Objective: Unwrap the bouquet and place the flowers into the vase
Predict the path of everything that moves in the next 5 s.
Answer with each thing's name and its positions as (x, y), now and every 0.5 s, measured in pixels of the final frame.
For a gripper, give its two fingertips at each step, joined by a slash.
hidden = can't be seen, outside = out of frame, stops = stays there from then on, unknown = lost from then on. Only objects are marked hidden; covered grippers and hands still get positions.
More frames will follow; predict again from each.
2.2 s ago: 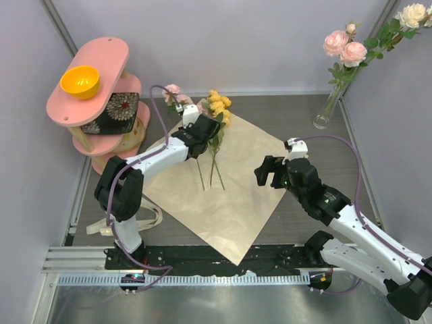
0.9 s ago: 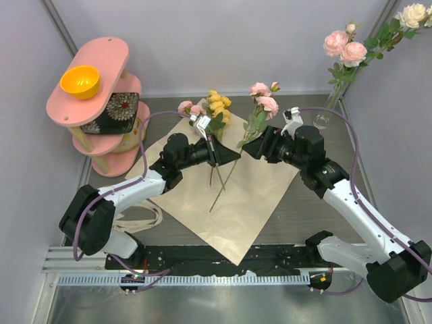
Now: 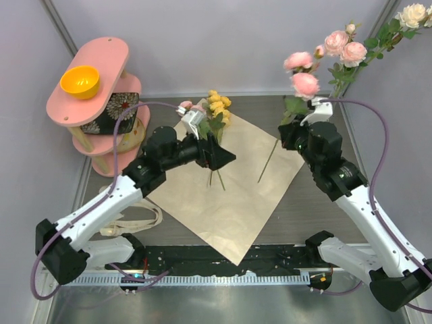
pink rose stem with pink bud: (293, 106) (383, 51) (399, 49) (410, 47) (406, 47) (404, 47) (401, 48) (395, 49) (389, 49) (384, 50) (379, 50)
robot's left gripper: (221, 148)/(235, 155) (190, 151)/(210, 160) (181, 149)/(203, 157) stops
robot's right gripper: (282, 127)/(283, 127) (361, 82)/(362, 83) (419, 60)/(420, 61) (409, 49)/(409, 49) (399, 52)/(400, 53) (397, 57)/(397, 57) (391, 55)/(392, 56) (385, 57)/(385, 58) (376, 61)/(376, 61) (367, 63)/(367, 64) (355, 67)/(356, 67)

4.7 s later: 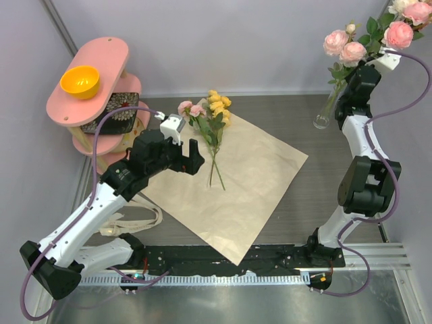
pink rose stem with pink bud: (382, 50) (378, 50) (374, 50) (367, 55) (362, 61) (360, 65) (358, 69) stops
robot's left gripper: (181, 151)/(203, 159) (181, 152)/(204, 159) (181, 152)/(204, 160) (182, 153)/(204, 160) (182, 153)/(205, 160) (183, 154)/(205, 161) (184, 154)/(206, 160) (194, 159)/(215, 161) (208, 152)/(215, 147) (208, 150)/(212, 148) (208, 146)/(208, 146)
robot's right gripper: (362, 65)/(363, 66) (354, 67)/(355, 67) (352, 70)/(353, 70) (349, 70)/(349, 70) (343, 80)/(343, 80) (337, 82)/(346, 85) (339, 87)/(360, 98) (295, 136)/(316, 146) (264, 162)/(284, 167) (268, 161)/(288, 165) (268, 162)/(289, 165)

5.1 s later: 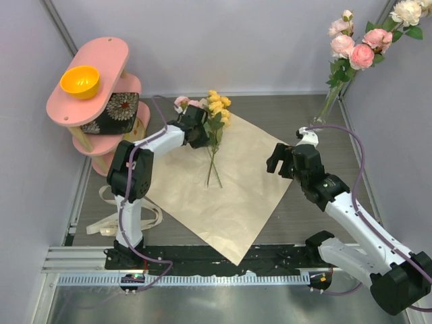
pink rose stem with green bud: (200, 134) (203, 97) (232, 118) (236, 123) (257, 118) (324, 93) (387, 66) (383, 47) (379, 46) stops
robot's left gripper: (207, 144)/(207, 144) (208, 123)/(208, 123) (222, 151)/(222, 151) (229, 160)/(230, 160) (226, 158)/(231, 163) (196, 141)/(214, 155) (188, 148)/(207, 160) stops
robot's right gripper: (268, 161)/(289, 165) (253, 158)/(272, 155) (228, 157)/(234, 152) (230, 151)/(232, 149) (231, 148)/(232, 148) (311, 111)/(312, 111) (376, 79)/(377, 79) (372, 56)/(373, 57) (365, 58)/(366, 59) (363, 60)/(363, 61) (362, 65)/(363, 65)

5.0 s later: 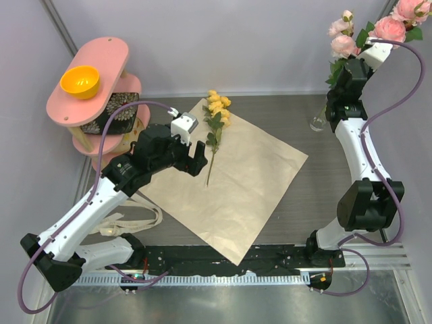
pink rose stem with green bud: (377, 49) (373, 52) (369, 54) (363, 59) (358, 65) (356, 68) stops
robot's left gripper: (187, 149)/(207, 160) (187, 149)/(207, 160) (187, 149)/(207, 160) (187, 149)/(207, 161) (187, 149)/(207, 161) (188, 149)/(208, 161) (188, 149)/(208, 161) (189, 150)/(209, 161) (203, 157)/(217, 162) (202, 164)/(211, 167) (201, 168)/(211, 171)
robot's right gripper: (362, 65)/(363, 65) (359, 68)/(359, 69) (352, 72)/(352, 72) (349, 75)/(349, 75) (344, 82)/(345, 82) (341, 85)/(342, 85) (330, 97)/(342, 102) (310, 109)/(328, 119) (252, 158)/(271, 160) (257, 172)/(276, 172) (258, 169)/(277, 169)

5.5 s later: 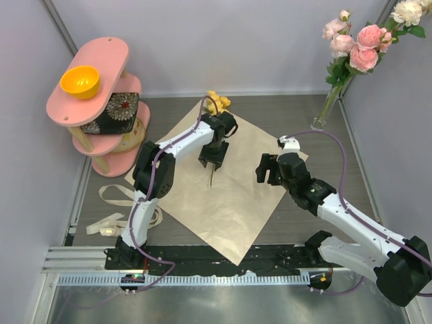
yellow rose stem: (217, 130) (221, 130) (224, 130) (214, 100) (211, 106) (216, 112) (222, 120) (230, 118) (251, 104) (326, 82) (386, 72)
robot's left gripper: (207, 167)/(215, 169) (210, 171)/(215, 173) (211, 171)/(212, 171) (205, 151)/(205, 152) (198, 156)/(199, 156) (204, 157)/(204, 158) (206, 160)/(207, 160) (209, 162)/(209, 162) (213, 161)/(218, 165) (209, 160)/(224, 173) (210, 161)/(225, 174)
robot's right gripper: (257, 170)/(276, 170) (256, 171)/(275, 171) (253, 171)/(272, 171) (237, 142)/(254, 141) (207, 118)/(223, 120) (210, 116)/(224, 120) (216, 119)/(225, 124) (225, 121)/(227, 123) (238, 114)/(239, 115) (325, 100)/(327, 101) (381, 97)/(382, 98)

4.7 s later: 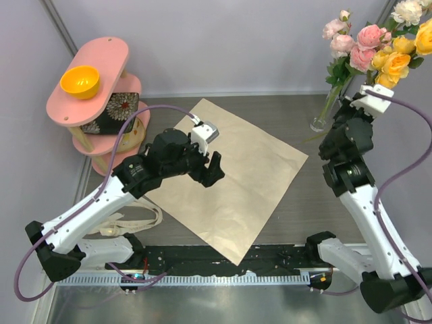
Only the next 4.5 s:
yellow rose stem: (378, 76) (395, 69) (388, 48) (362, 47) (341, 46) (336, 47) stops
robot's left gripper: (210, 161)/(224, 174) (210, 161)/(225, 174) (209, 163)/(224, 175) (208, 157)/(222, 167) (206, 155)/(220, 164) stops
robot's right gripper: (362, 97)/(363, 98) (391, 77)/(393, 78) (380, 59)/(382, 59) (347, 64)/(349, 63) (340, 56)/(342, 55) (336, 57)/(337, 55) (336, 57)/(337, 55) (335, 57)/(337, 56) (336, 58)/(338, 57) (334, 64)/(335, 63)

